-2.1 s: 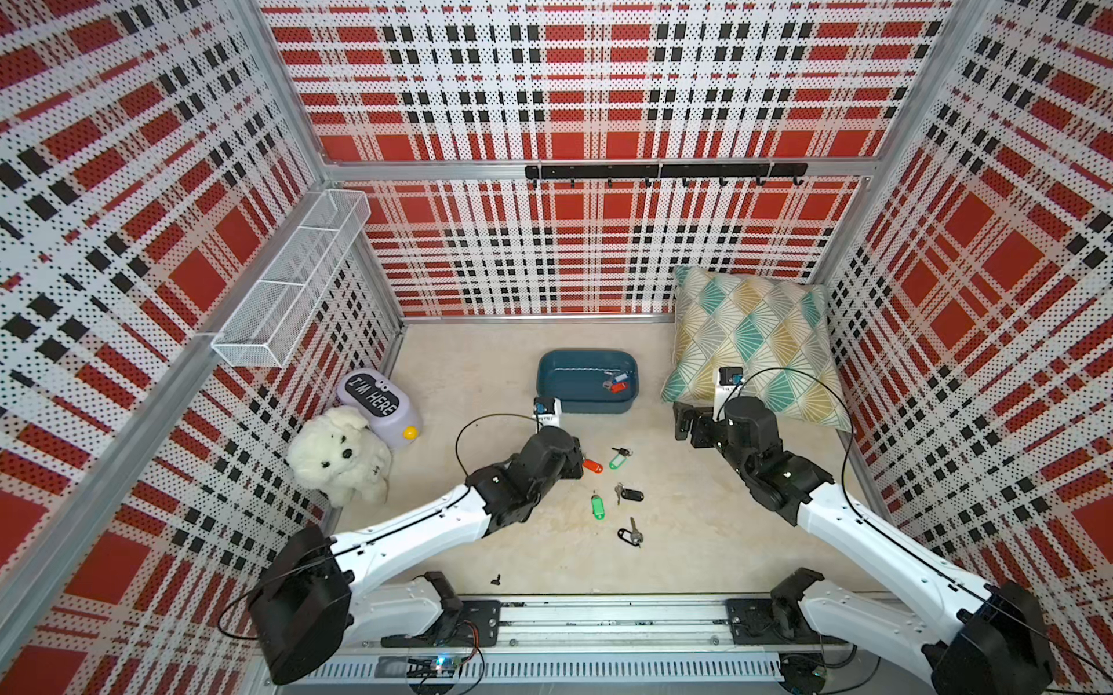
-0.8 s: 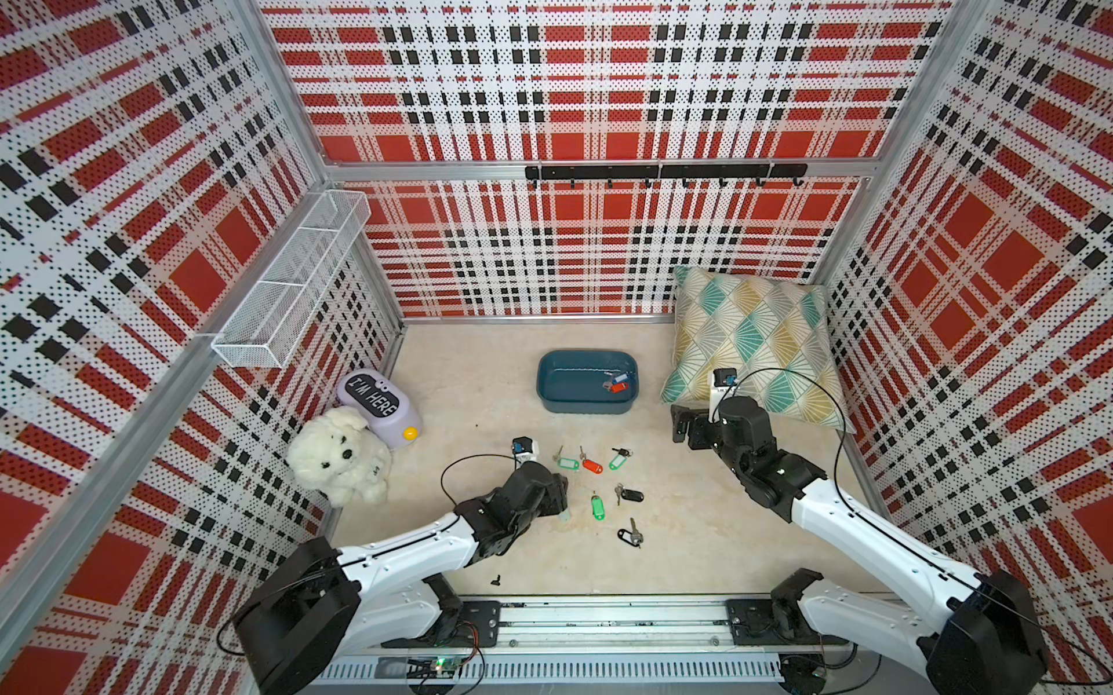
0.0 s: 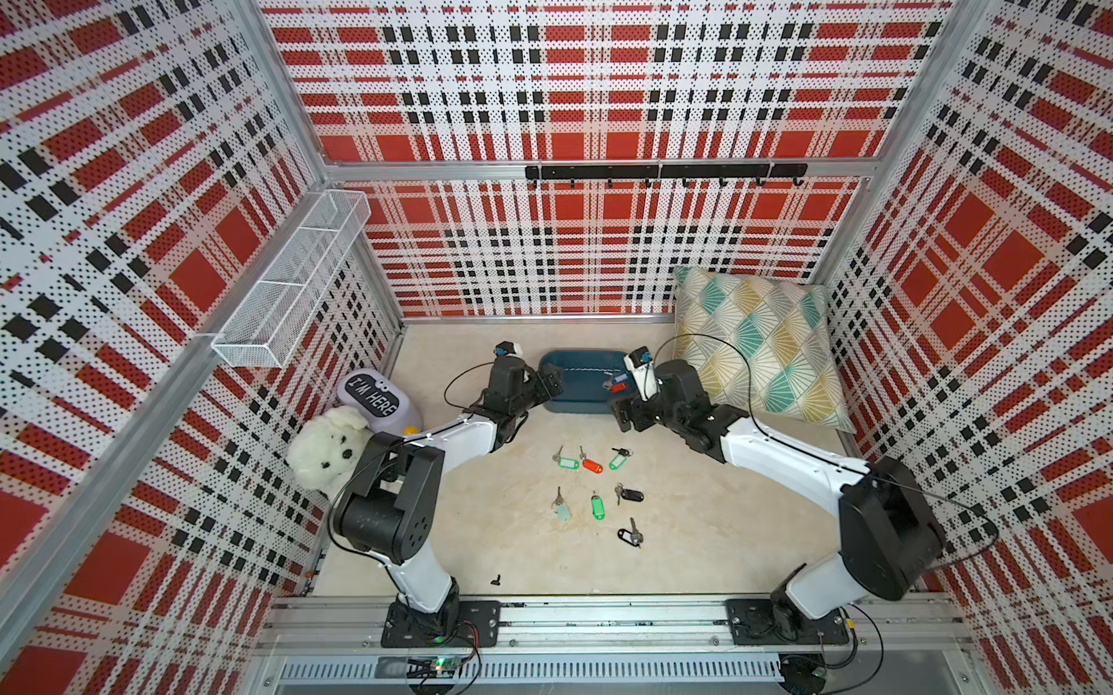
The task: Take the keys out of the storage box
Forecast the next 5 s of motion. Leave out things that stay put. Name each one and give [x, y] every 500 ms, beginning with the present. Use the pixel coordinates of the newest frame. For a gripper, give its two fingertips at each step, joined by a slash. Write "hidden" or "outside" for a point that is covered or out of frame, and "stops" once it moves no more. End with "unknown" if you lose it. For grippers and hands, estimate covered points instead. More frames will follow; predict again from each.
keys with blue tag: [616, 375] hidden hidden hidden hidden hidden [633, 394] hidden hidden hidden hidden
robot's left gripper: [531, 385]/[560, 371] [482, 391]/[509, 373] [484, 390]/[512, 374] [484, 389]/[511, 373] [484, 390]/[511, 374] [484, 391]/[511, 375] [484, 392]/[511, 376] [504, 384]/[533, 370] [545, 372]/[572, 363] [557, 383]/[585, 376] [523, 396]/[550, 385]
robot's right gripper: [608, 406]/[641, 389] [574, 416]/[595, 394] [573, 410]/[586, 394] [570, 404]/[572, 402] [565, 395]/[566, 393] [567, 384]/[569, 382] [575, 397]/[577, 395] [585, 416]/[610, 397] [618, 407]/[656, 407] [619, 394]/[655, 399] [617, 375]/[655, 374]

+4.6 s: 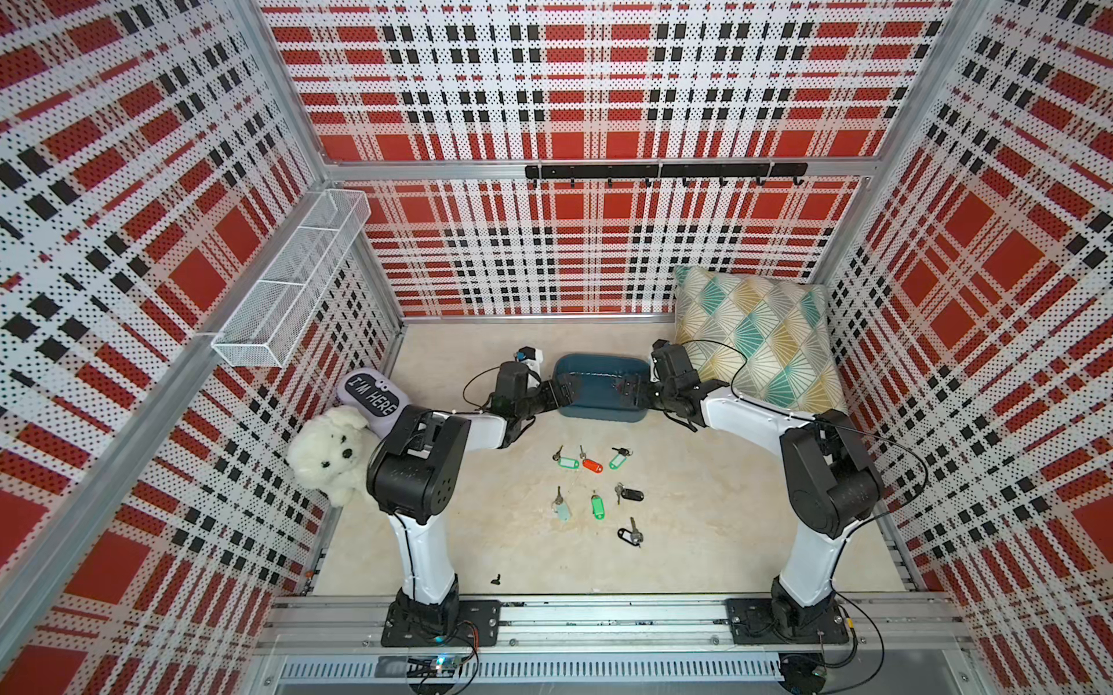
keys with red tag: hidden hidden hidden [617, 389] [618, 390] [620, 391] [617, 391] [607, 384] [599, 384] [596, 382] [595, 372]
robot's left gripper: [555, 392]/[583, 383] [508, 392]/[536, 379] [493, 390]/[522, 377] [478, 397]/[506, 380] stops
robot's right gripper: [617, 391]/[653, 396] [610, 364]/[648, 362] [593, 381]/[629, 381] [589, 375]/[623, 376] [591, 382]/[615, 381] [597, 381]/[621, 378] [596, 383]/[617, 380] [596, 377]/[606, 376] [600, 373]/[602, 373] [600, 366]/[601, 366] [594, 364]/[596, 364]

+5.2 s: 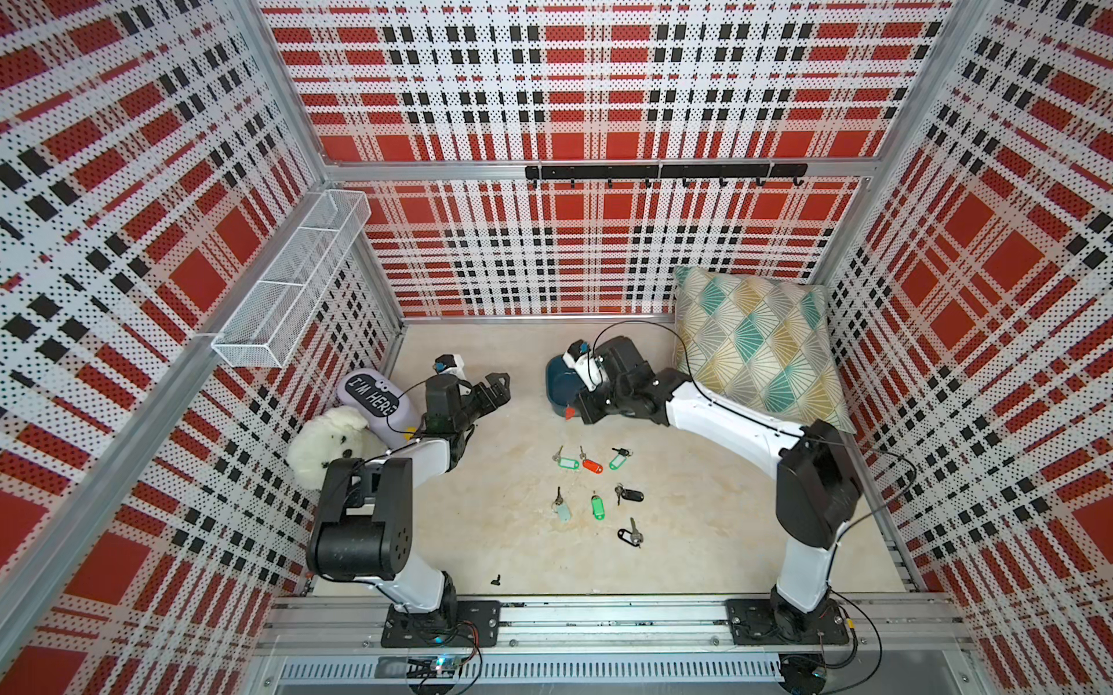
keys with red tag: [570, 412] [586, 483] [598, 536] stops
robot's left gripper: [480, 392]/[509, 377] [498, 387]/[529, 375] [510, 391]/[543, 380] [546, 373]/[582, 365] [599, 352]/[634, 349] [611, 360]/[636, 359] [610, 371]/[631, 371] [616, 374]/[627, 375] [619, 372]/[619, 372] [617, 356]/[631, 357] [615, 368]/[632, 369]
robot's right gripper: [571, 402]/[573, 401] [591, 530]/[592, 528] [601, 544]/[602, 542] [599, 525]/[623, 487] [685, 436]/[735, 429] stops

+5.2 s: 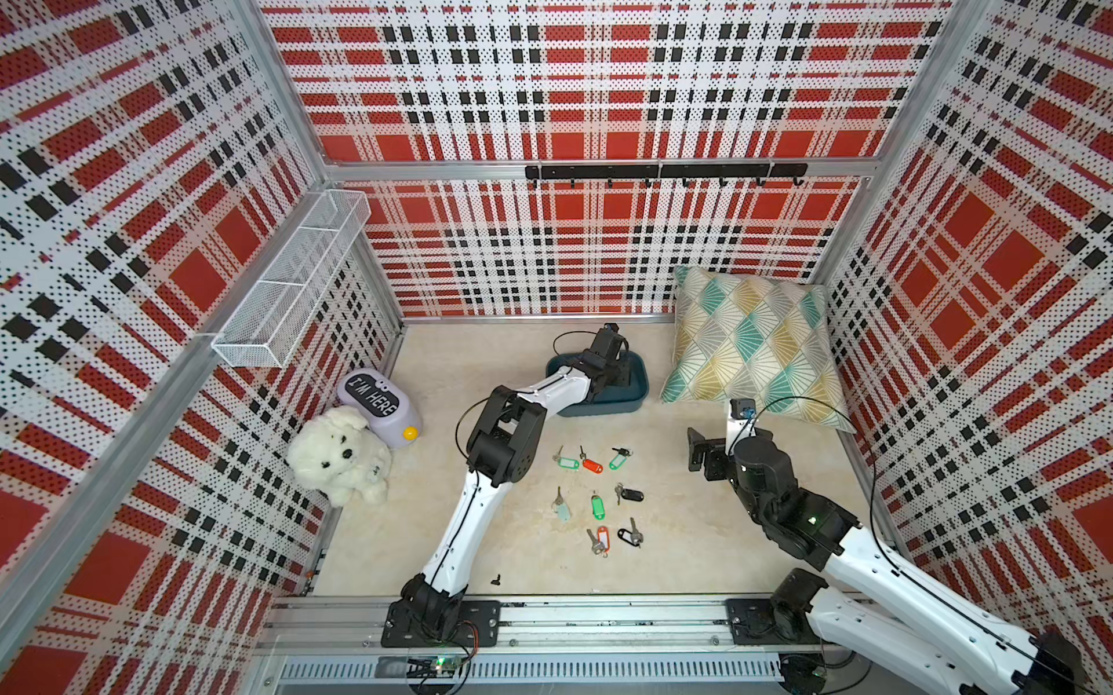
keys with blue tag: hidden hidden hidden [616, 375] hidden hidden hidden [591, 372] stops
robot's left gripper: [616, 369]/[632, 370] [622, 371]/[624, 371] [622, 371]/[622, 371] [574, 361]/[595, 358] [505, 370]/[538, 360] [498, 372]/[531, 362] stops
robot's right gripper: [690, 431]/[738, 427] [691, 430]/[739, 426] [691, 431]/[739, 427] [649, 410]/[691, 403] [604, 380]/[633, 377] [608, 368]/[632, 368] [606, 373]/[627, 374] [590, 365]/[607, 367] [586, 363]/[602, 363] [584, 357]/[601, 357] [590, 371]/[604, 371]

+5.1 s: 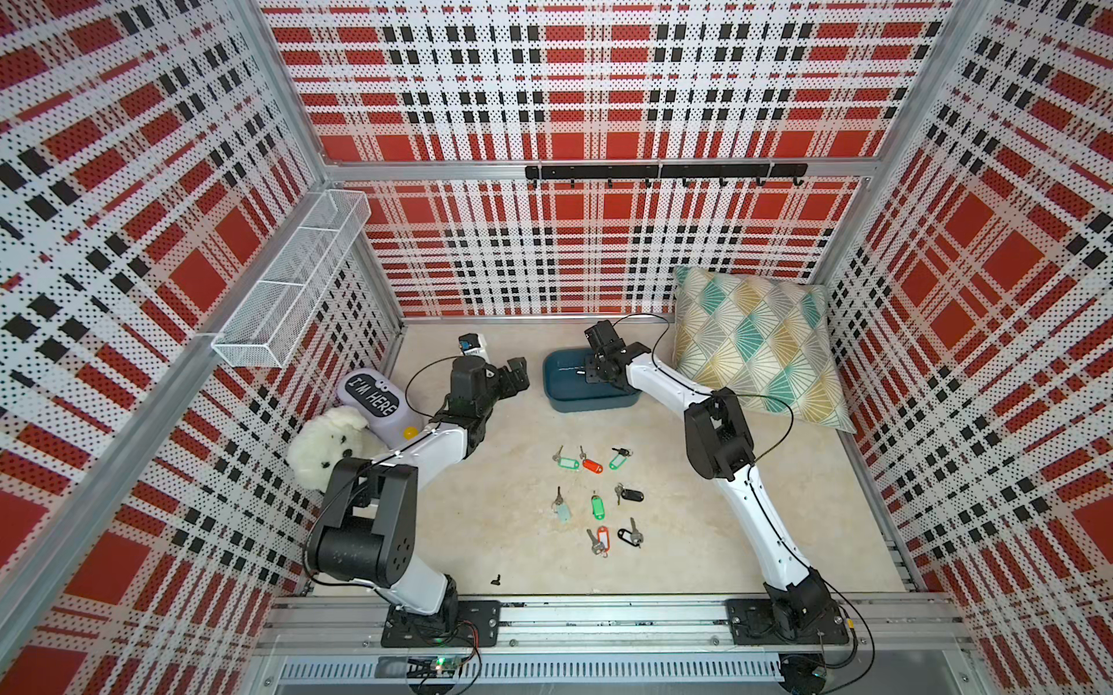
keys with blue tag: [593, 374] [593, 374] [595, 374] [595, 374] [595, 374] hidden [604, 374] [602, 361] hidden [620, 434] [614, 497]
robot's left gripper: [490, 371]/[523, 361] [488, 373]/[521, 363] [488, 373]/[522, 363] [490, 373]/[523, 363] [490, 373]/[523, 363] [489, 373]/[522, 363] [490, 373]/[523, 363] [559, 371]/[588, 379] [601, 388]/[618, 403] [631, 405]/[632, 406] [615, 478]/[616, 479]
robot's right gripper: [591, 371]/[603, 371] [598, 369]/[600, 369] [600, 346]/[602, 346] [588, 354]/[607, 355] [586, 364]/[604, 366] [599, 365]/[601, 366] [604, 352]/[605, 353] [597, 353]/[598, 353] [610, 382]/[611, 382] [620, 390]/[623, 390] [655, 381]/[694, 384]

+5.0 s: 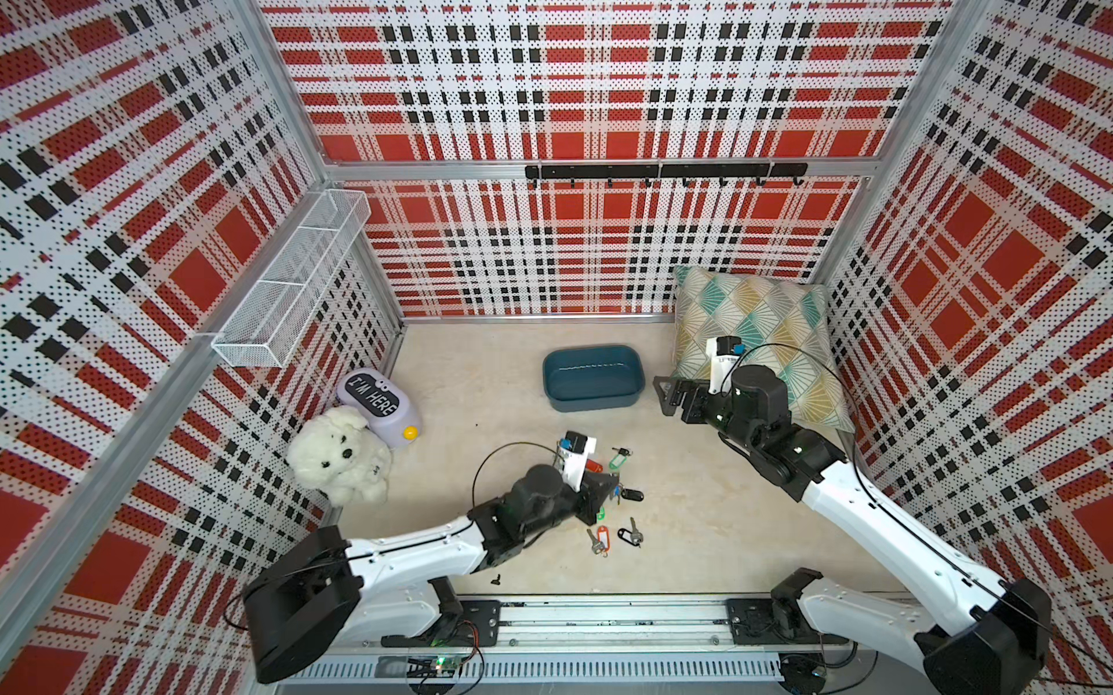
keys with blue tag: [614, 497] [591, 561] hidden hidden [570, 535] stops
robot's left gripper: [615, 478]/[616, 479] [582, 548]/[583, 548] [557, 527]/[558, 527] [566, 527]/[568, 527] [558, 530]/[569, 529] [534, 491]/[569, 485] [457, 427]/[502, 412] [426, 439]/[472, 428] [436, 413]/[480, 409] stops
robot's right gripper: [655, 381]/[694, 384] [672, 394]/[714, 397] [682, 395]/[725, 400] [682, 395]/[726, 400] [683, 395]/[727, 400] [688, 399]/[733, 405] [724, 428]/[774, 433] [738, 424]/[785, 430] [730, 407]/[775, 410] stops

